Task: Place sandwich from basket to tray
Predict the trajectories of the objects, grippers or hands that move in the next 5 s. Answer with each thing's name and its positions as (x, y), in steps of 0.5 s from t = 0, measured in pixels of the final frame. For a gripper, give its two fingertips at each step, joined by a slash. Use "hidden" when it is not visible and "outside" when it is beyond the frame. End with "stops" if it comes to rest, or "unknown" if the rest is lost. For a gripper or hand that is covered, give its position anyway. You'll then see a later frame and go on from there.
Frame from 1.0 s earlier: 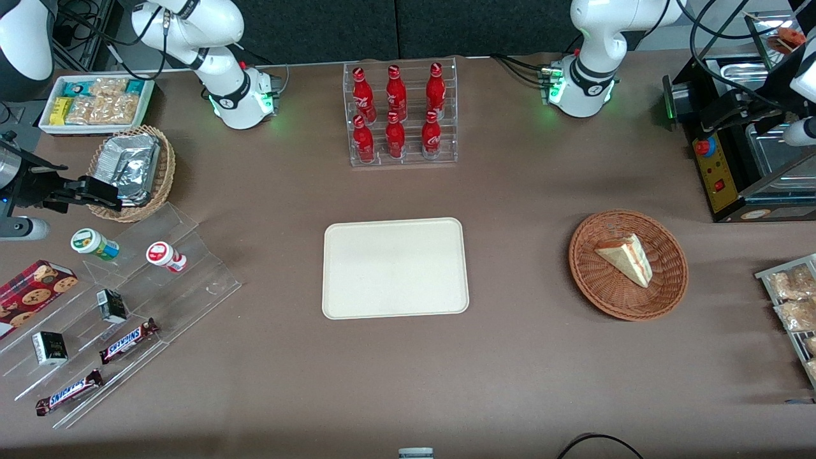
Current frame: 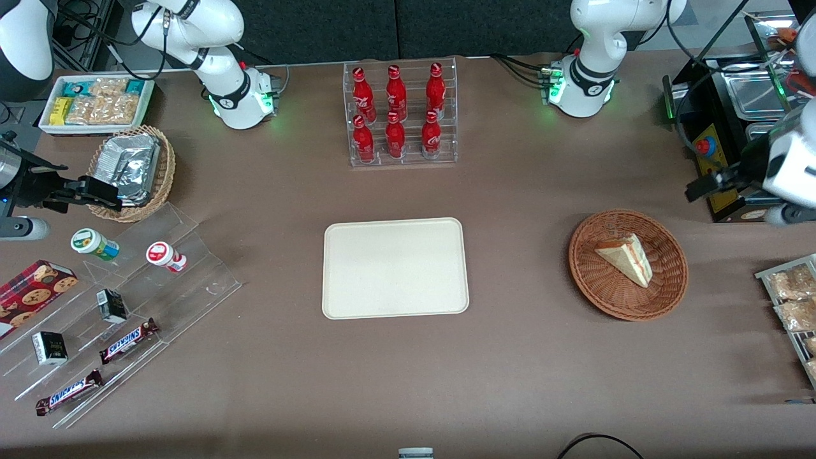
triangular sandwich: (627, 259) (627, 259) (627, 259) (627, 259) (627, 259) (628, 258) (630, 255) (623, 239) (581, 239) (520, 253) (459, 266)
gripper: (689, 197)/(736, 182) (663, 236)/(693, 209) (639, 249)/(658, 220) (627, 250)/(643, 223) (622, 255)/(637, 229) (617, 263)/(630, 239) (619, 258)/(625, 248) (627, 222)/(633, 216) (564, 220)/(573, 215) (491, 229)/(498, 226) (447, 243)/(454, 241)

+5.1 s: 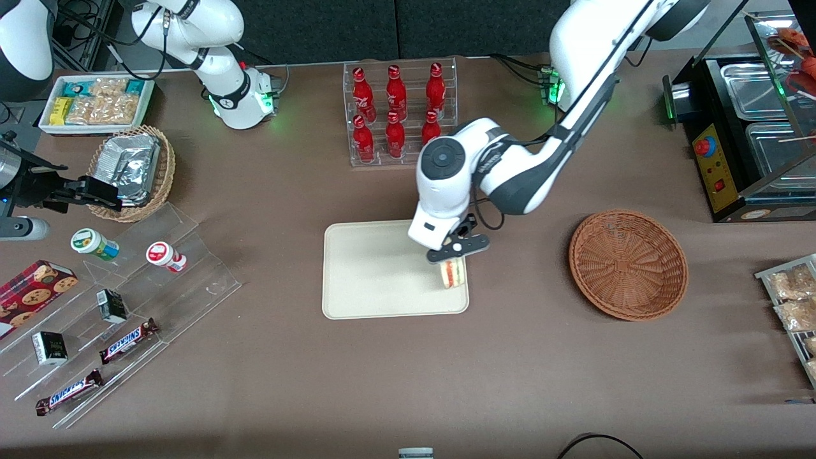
triangular sandwich: (451, 268) (425, 261) (423, 268) (422, 270) (417, 267) stops
gripper: (444, 244)/(450, 242) (421, 243)/(427, 241) (420, 250)/(426, 249) (419, 254)/(427, 253) (409, 251)/(427, 249) (400, 256)/(434, 252) (442, 271)/(481, 256) (511, 261)/(552, 240) (586, 224)/(633, 206) (635, 181)/(688, 167) (704, 136)/(761, 128)

